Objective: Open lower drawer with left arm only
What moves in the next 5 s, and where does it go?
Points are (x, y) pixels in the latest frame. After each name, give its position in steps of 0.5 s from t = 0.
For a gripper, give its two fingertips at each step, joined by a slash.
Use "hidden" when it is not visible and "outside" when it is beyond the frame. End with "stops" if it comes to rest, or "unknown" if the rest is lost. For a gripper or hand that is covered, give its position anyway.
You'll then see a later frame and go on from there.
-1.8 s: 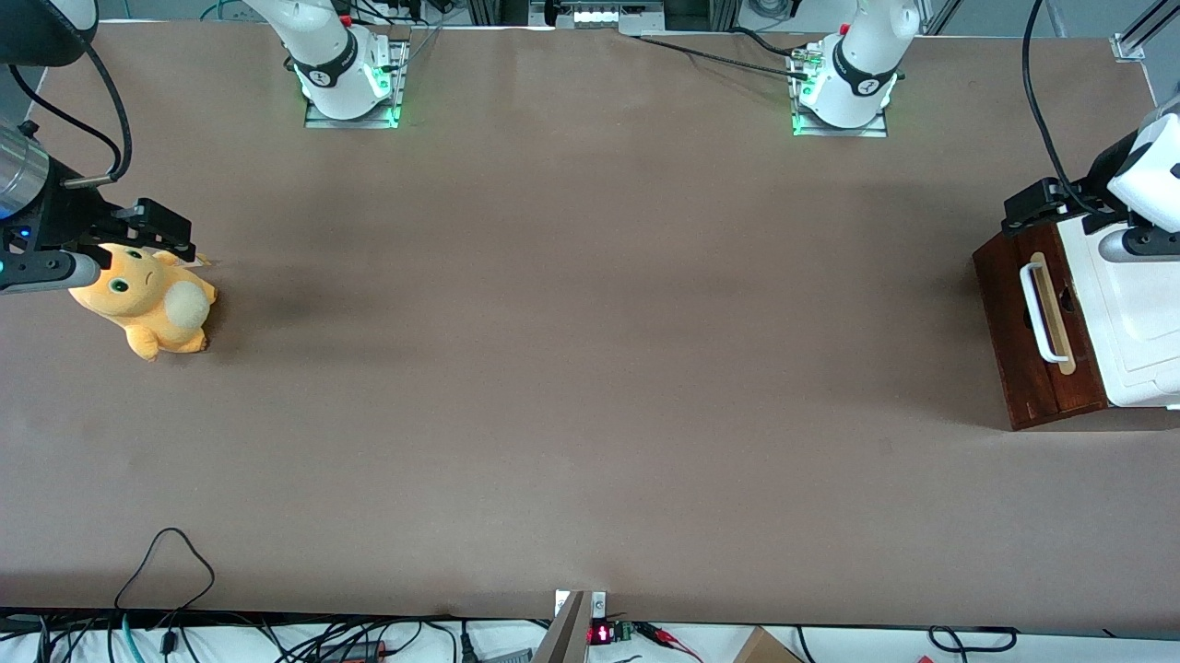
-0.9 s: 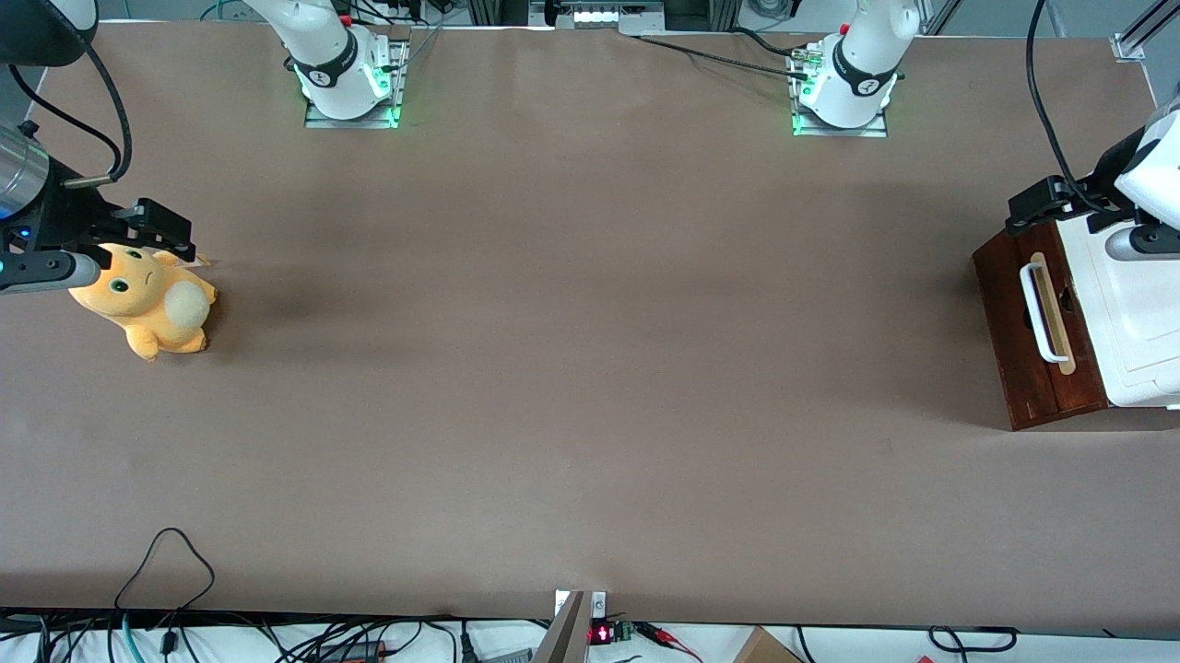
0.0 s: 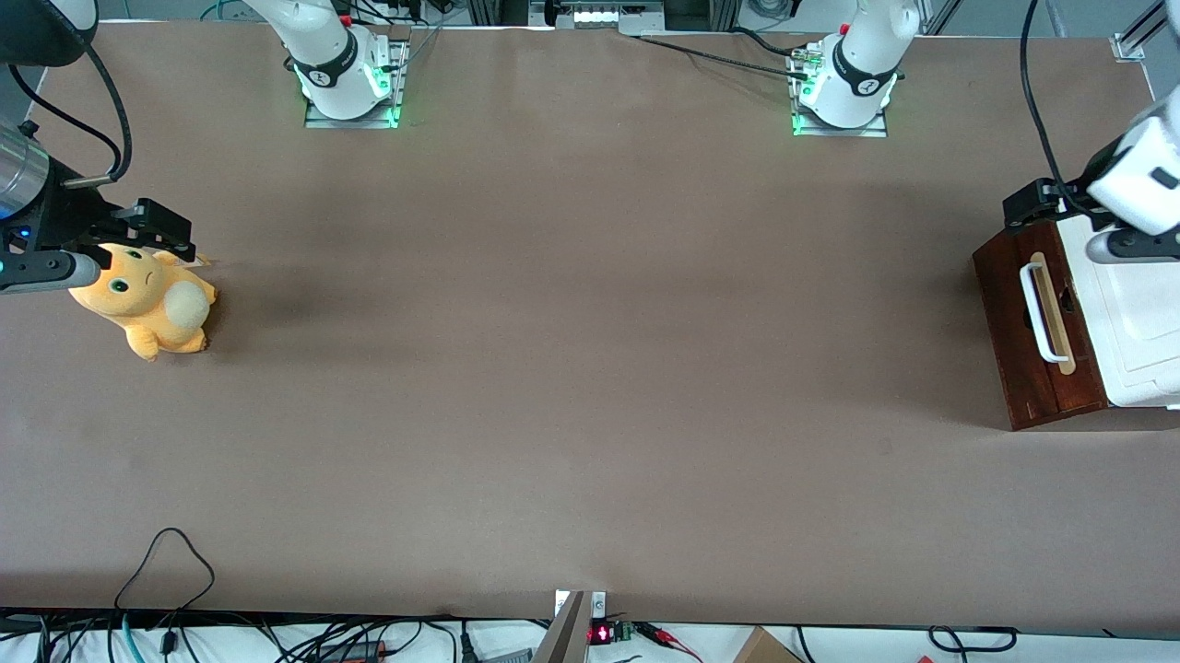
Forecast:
gripper: (1011, 228)/(1092, 225) (1021, 253)/(1109, 233) (1004, 278)/(1065, 254) (1010, 290)/(1058, 271) (1010, 298)/(1044, 279) (1015, 299)/(1044, 279) (1025, 301)/(1052, 285) (1031, 307)/(1053, 296) (1038, 311)/(1057, 302) (1042, 310)/(1058, 302) (1049, 310)/(1059, 306)

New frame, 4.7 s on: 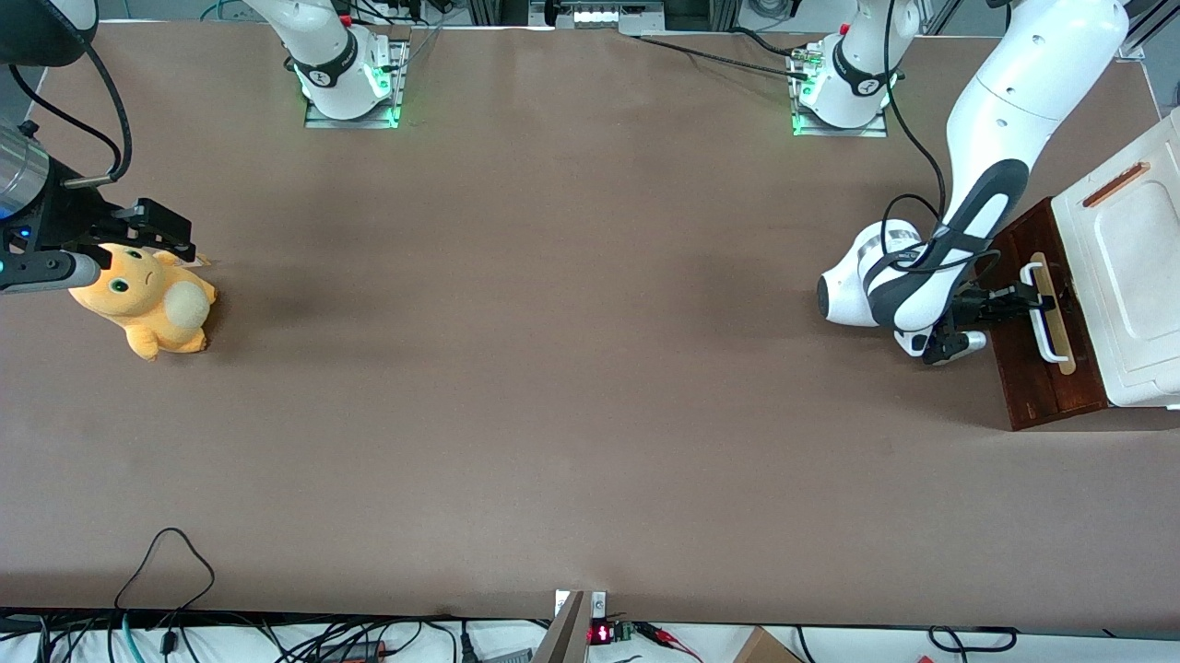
wooden drawer with white handle: (1115, 309) (1114, 309) (1113, 309) (1096, 311) (1047, 315) (1007, 317) stops
gripper: (1043, 310)/(1058, 303) (1050, 310)/(1061, 305) (1051, 310)/(1059, 306) (1033, 313)/(1041, 310) (979, 318)/(986, 315) (938, 323)/(945, 320) (941, 330)/(962, 322) (937, 336)/(974, 322) (901, 345)/(950, 330) (893, 325)/(962, 309) (967, 274)/(1044, 269)

